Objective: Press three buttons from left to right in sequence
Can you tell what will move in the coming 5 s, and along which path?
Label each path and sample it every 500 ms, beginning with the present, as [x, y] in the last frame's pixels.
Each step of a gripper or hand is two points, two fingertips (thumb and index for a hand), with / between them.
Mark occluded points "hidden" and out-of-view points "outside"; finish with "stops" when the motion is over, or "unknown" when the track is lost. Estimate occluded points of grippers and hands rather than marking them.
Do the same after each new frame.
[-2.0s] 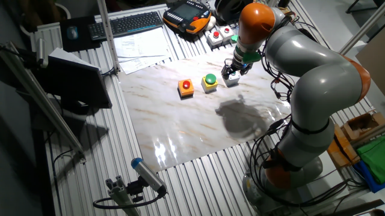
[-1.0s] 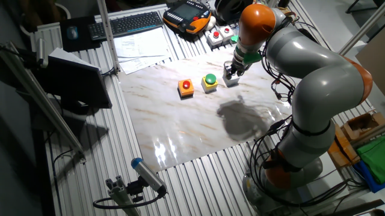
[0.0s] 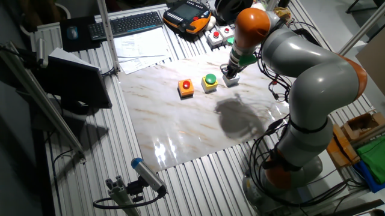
gripper: [229, 77]/[229, 77] [226, 76]/[226, 76] [224, 74]/[224, 74] [227, 74]/[227, 74] [226, 74]/[226, 74] [226, 74]/[226, 74] [227, 73]/[227, 73] [228, 71]/[228, 71] [228, 71]/[229, 70] [225, 71]/[232, 69] [224, 72]/[233, 70]

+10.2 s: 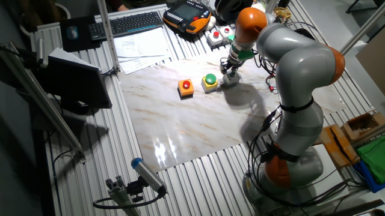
gripper: [223, 73]/[231, 71] [222, 72]/[226, 71] [221, 71]/[221, 71] [216, 73]/[216, 73] [211, 75]/[211, 75] [210, 76]/[210, 76] [210, 77]/[210, 77] [209, 77]/[209, 77] [211, 75]/[211, 75] stops

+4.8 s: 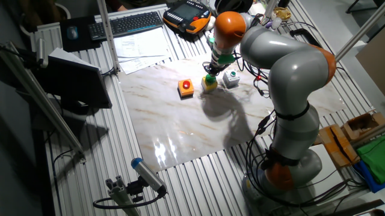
gripper: [213, 74]/[213, 74] [213, 74]/[213, 74] [208, 73]/[208, 73] [199, 74]/[199, 74] [191, 79]/[191, 79] [189, 80]/[189, 80] stops

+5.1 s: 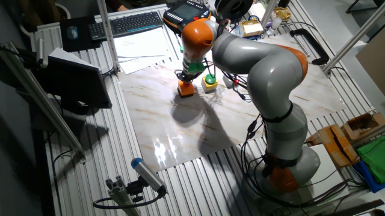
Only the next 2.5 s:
human hand: outside outside outside [136, 3]/[134, 7] [148, 10]/[147, 16] [142, 13]/[139, 20]
gripper: [187, 81]/[187, 81] [193, 78]/[193, 78] [204, 73]/[204, 73] [213, 72]/[213, 72] stops

